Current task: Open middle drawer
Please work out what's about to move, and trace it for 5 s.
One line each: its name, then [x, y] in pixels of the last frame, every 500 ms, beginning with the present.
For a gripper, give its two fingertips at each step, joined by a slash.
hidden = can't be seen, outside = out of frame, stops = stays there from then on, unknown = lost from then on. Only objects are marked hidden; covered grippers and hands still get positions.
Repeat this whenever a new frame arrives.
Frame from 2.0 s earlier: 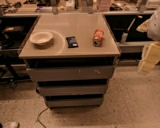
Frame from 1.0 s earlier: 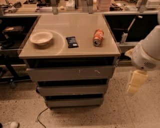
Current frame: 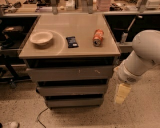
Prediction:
robot gripper: [118, 104]/[114, 70] [107, 108]/[107, 77] [100, 109]/[102, 81] [97, 108]/[99, 83] [94, 107]/[98, 83] [92, 106]/[97, 83] [91, 105]/[96, 84] [91, 104]/[96, 83] [91, 102]/[96, 82] [90, 102]/[95, 82] [89, 103]/[94, 83]

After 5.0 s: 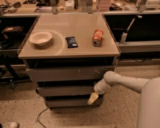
grey drawer: [72, 88] [72, 90] [72, 91] [73, 92] [73, 93] [73, 93] [73, 93] [73, 93] [73, 94] [73, 95] [73, 96]
robot gripper: [89, 103]/[94, 83] [90, 105]/[95, 85] [92, 109]/[96, 88] [94, 113]/[98, 92] [97, 120]/[100, 98] [94, 112]/[98, 91] [90, 105]/[94, 86] [89, 106]/[93, 89] [90, 108]/[94, 92] [91, 105]/[93, 97] [92, 104]/[93, 99]

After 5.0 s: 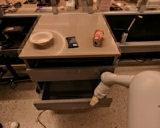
grey drawer: [73, 96] [73, 96] [73, 96] [73, 97] [73, 97] [73, 96] [73, 97] [73, 98] [73, 99] [73, 100] [73, 100]
robot gripper: [92, 104]/[93, 99] [92, 104]/[93, 99] [92, 106]/[94, 101] [93, 108]/[95, 103] [93, 107]/[94, 103] [93, 107]/[95, 102] [94, 108]/[95, 103] [95, 110]/[96, 105] [95, 111]/[97, 106] [96, 113]/[97, 108] [97, 114]/[98, 109]

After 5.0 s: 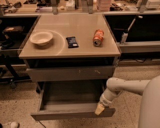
grey drawer: [73, 100] [73, 101] [73, 102] [73, 102] [73, 103] [73, 103] [73, 104] [73, 105] [73, 107] [72, 108] [72, 109]
robot gripper: [97, 114]/[98, 109] [97, 116]/[98, 111] [97, 117]/[98, 112] [98, 118]/[99, 113] [98, 119]/[99, 114] [98, 120]/[100, 115] [98, 121]/[100, 117] [99, 123]/[100, 118] [99, 125]/[100, 120] [100, 127]/[101, 122] [100, 127]/[102, 125]

